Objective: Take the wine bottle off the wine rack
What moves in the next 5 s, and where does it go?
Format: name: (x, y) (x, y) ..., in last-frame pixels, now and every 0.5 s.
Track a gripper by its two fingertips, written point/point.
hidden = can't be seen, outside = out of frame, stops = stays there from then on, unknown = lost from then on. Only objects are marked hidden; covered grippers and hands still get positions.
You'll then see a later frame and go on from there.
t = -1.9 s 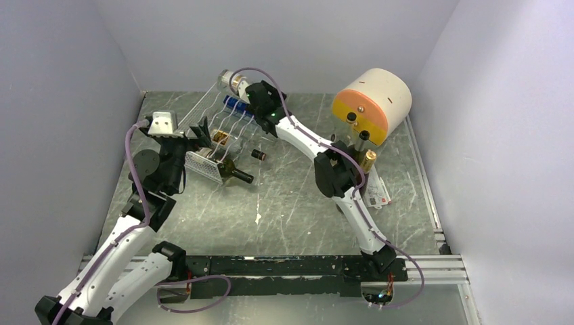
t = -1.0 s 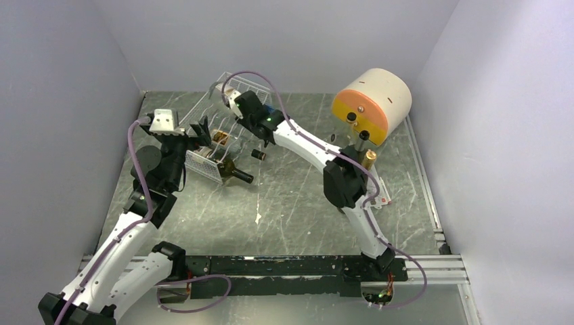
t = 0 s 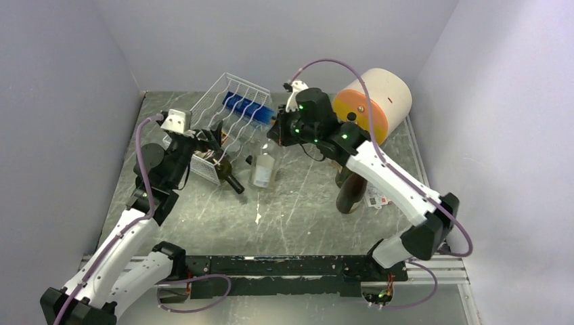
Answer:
clear bottle with white label: (265, 163) (291, 163) (317, 163) (315, 163) (312, 164) (306, 165) (309, 165) (313, 163) stops
robot's left gripper: (192, 112)/(221, 120) (209, 117)/(234, 126) (208, 116)/(234, 126) (206, 115)/(232, 125) (206, 115)/(232, 125) (205, 115)/(231, 124) (204, 114)/(230, 124) (204, 114)/(230, 124) (204, 114)/(231, 124) (190, 112)/(220, 120) (158, 116)/(191, 113)
robot's right gripper: (269, 135)/(269, 134) (277, 149)/(285, 148) (286, 136)/(307, 132) (291, 140)/(302, 134) (291, 134)/(298, 130) (295, 126)/(303, 123) (307, 125)/(316, 124) (312, 130)/(321, 129) (313, 134)/(334, 132) (296, 137)/(325, 128) (245, 170)/(267, 154)

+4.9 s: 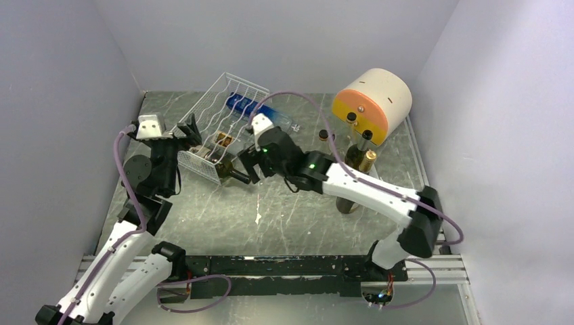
dark green wine bottle: (221, 165) (221, 165) (221, 165) (230, 171) (243, 181) (256, 196) (262, 198) (260, 203) (257, 207) (253, 212) (247, 211)
robot's left gripper: (159, 115)/(191, 113) (157, 116)/(189, 113) (159, 115)/(191, 113) (167, 114)/(198, 114) (195, 114)/(224, 123) (238, 159)/(254, 173) (257, 184)/(268, 209) (283, 191)/(286, 220) (287, 192)/(291, 215) (283, 190)/(289, 212) (267, 186)/(278, 205)
robot's right gripper: (248, 167)/(271, 151) (230, 180)/(248, 163) (234, 182)/(244, 170) (245, 188)/(249, 183) (267, 200)/(273, 195) (280, 208)/(285, 203) (284, 208)/(289, 204) (285, 209)/(290, 205) (285, 210)/(290, 205) (280, 206)/(288, 198) (280, 178)/(296, 167)

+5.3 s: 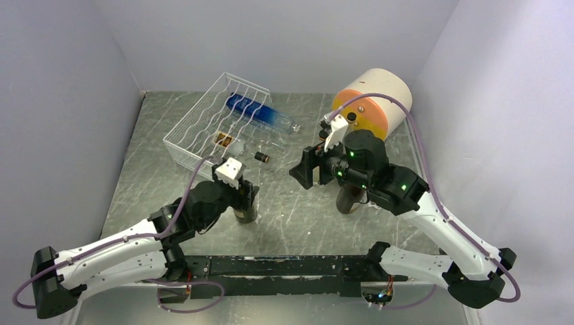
dark green wine bottle: (244, 202) (215, 204) (177, 181) (143, 162) (138, 156) stops
square clear bottle with gold label: (234, 145) (234, 145) (234, 145) (234, 145) (234, 145) (234, 145) (234, 145) (234, 145) (234, 145) (239, 152) (245, 160)
robot's left gripper: (240, 176)/(258, 186) (200, 177)/(223, 175) (157, 156)/(180, 149) (113, 144)/(132, 132) (111, 134)/(119, 129) (96, 139)/(123, 120) (114, 117)/(145, 104) (155, 107)/(184, 107) (161, 107)/(189, 108) (162, 108)/(190, 108) (172, 107)/(199, 110)
robot's right gripper: (291, 170)/(310, 159) (286, 176)/(305, 164) (277, 177)/(295, 165) (265, 179)/(282, 167) (254, 175)/(271, 163) (255, 173)/(273, 160) (256, 169)/(275, 157) (252, 163)/(267, 152) (243, 162)/(254, 153) (246, 167)/(251, 162) (260, 182)/(266, 178)

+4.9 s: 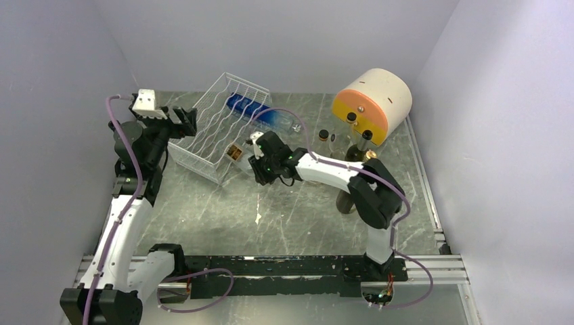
square clear bottle with gold label: (244, 159) (250, 170) (256, 180) (263, 191) (259, 193) (252, 194) (231, 192) (193, 184) (165, 181) (152, 179) (149, 178)
robot's left gripper: (169, 107)/(196, 109) (216, 119)/(238, 134) (244, 166)/(255, 194) (264, 180)/(266, 209) (276, 183)/(275, 209) (271, 183)/(273, 203) (229, 172)/(246, 182) (181, 171)/(202, 166) (143, 168)/(163, 158) (128, 170)/(147, 157) (132, 176)/(150, 163)
robot's right gripper: (257, 180)/(263, 176) (275, 194)/(281, 190) (285, 201)/(290, 195) (285, 204)/(290, 199) (284, 203)/(289, 197) (280, 199)/(292, 189) (282, 173)/(304, 160) (283, 173)/(305, 159) (280, 175)/(301, 161) (278, 178)/(298, 164) (278, 179)/(298, 165)

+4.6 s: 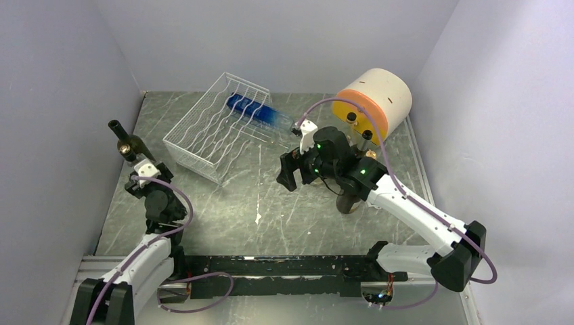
robot's left gripper: (130, 172)/(149, 160) (131, 176)/(150, 162) (128, 173)/(149, 152) (114, 176)/(133, 151) (117, 117)/(154, 111) (172, 87)/(202, 91) (187, 98)/(214, 104) (192, 98)/(217, 106) (195, 98)/(219, 107) stops
robot's right gripper: (278, 179)/(298, 165) (278, 179)/(298, 165) (278, 180)/(297, 166) (275, 179)/(295, 165) (258, 165)/(280, 151) (263, 161)/(282, 146) (263, 147)/(282, 133) (262, 148)/(281, 135) (259, 155)/(277, 143) (256, 166)/(271, 157) (262, 166)/(269, 162)

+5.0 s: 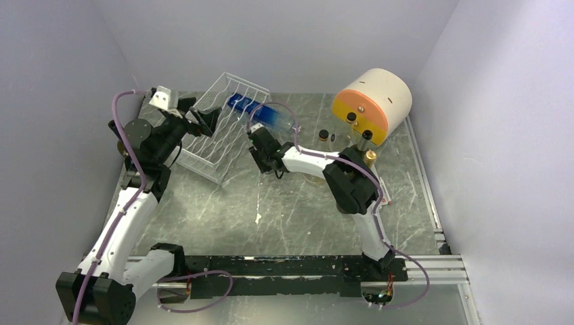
plain clear glass bottle: (253, 143) (254, 148) (256, 158) (257, 172) (260, 184) (261, 193) (261, 198) (260, 201) (250, 204) (224, 206) (192, 205)
robot's left gripper: (197, 99)/(221, 108) (198, 99)/(222, 108) (214, 103)/(238, 118) (225, 123)/(248, 145) (241, 173)/(256, 197) (256, 186)/(264, 215) (261, 185)/(265, 212) (269, 187)/(271, 204) (256, 181)/(267, 195) (217, 177)/(234, 180) (178, 171)/(196, 167)
robot's right gripper: (262, 167)/(270, 163) (267, 174)/(275, 170) (265, 183)/(273, 179) (268, 192)/(276, 189) (273, 201)/(279, 197) (273, 202)/(279, 198) (272, 207)/(278, 204) (275, 206)/(281, 202) (272, 184)/(291, 171) (286, 174)/(308, 159) (283, 181)/(305, 169)

